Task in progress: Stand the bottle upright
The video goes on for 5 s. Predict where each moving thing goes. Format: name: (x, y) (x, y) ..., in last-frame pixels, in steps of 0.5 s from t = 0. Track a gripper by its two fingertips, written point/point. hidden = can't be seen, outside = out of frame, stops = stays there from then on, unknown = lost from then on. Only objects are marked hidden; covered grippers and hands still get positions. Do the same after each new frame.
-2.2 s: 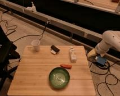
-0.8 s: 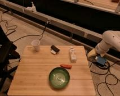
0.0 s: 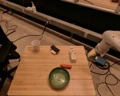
robot's right gripper: (89, 58)/(101, 57) (91, 54)/(103, 53) (82, 51)/(93, 50) (73, 49)/(84, 48) (73, 48)/(84, 47) (67, 48)/(78, 47) (64, 47)/(74, 46) (64, 47)/(74, 46) (64, 47)/(74, 46) (68, 46)/(78, 45) (68, 45)/(78, 45)

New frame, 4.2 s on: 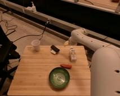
small white labeled bottle: (73, 55) (73, 55) (73, 55) (73, 55) (73, 55) (73, 55) (73, 55) (72, 54) (73, 52) (72, 49) (71, 47)
robot's right gripper: (65, 47)/(75, 46) (68, 45)/(79, 44) (67, 45)/(77, 45) (67, 45)/(76, 46) (67, 47)/(77, 48) (66, 48)/(76, 49) (66, 49)/(74, 50) (70, 50)/(73, 50) (72, 46)/(72, 46) (71, 41)/(71, 41) (70, 38)/(71, 38)

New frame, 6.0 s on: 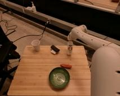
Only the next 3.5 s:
small white labeled bottle: (70, 47) (69, 45) (69, 44) stops
robot's right gripper: (70, 40)/(70, 40) (70, 39)/(70, 39) (69, 36)/(69, 36) (69, 35)/(69, 35) (69, 35)/(70, 35) (67, 36)/(71, 36) (64, 37)/(74, 36) (65, 36)/(75, 36)

